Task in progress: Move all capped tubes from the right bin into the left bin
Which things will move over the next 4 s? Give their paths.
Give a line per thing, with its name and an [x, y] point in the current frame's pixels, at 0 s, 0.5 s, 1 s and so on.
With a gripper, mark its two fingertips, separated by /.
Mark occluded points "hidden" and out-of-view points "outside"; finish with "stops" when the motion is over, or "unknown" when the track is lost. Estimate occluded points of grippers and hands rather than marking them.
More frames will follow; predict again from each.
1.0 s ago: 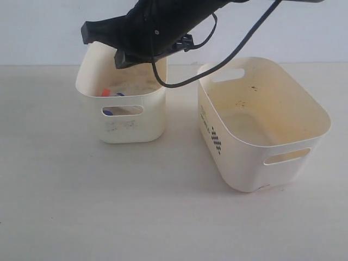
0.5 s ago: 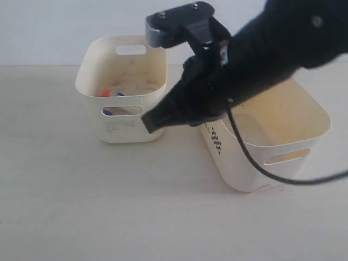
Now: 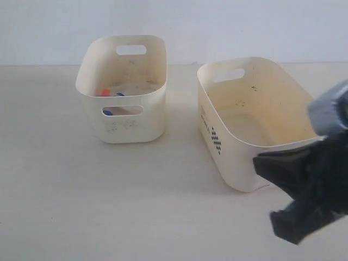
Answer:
robot's right gripper: [260, 162]/[261, 161] outside outside outside outside stops

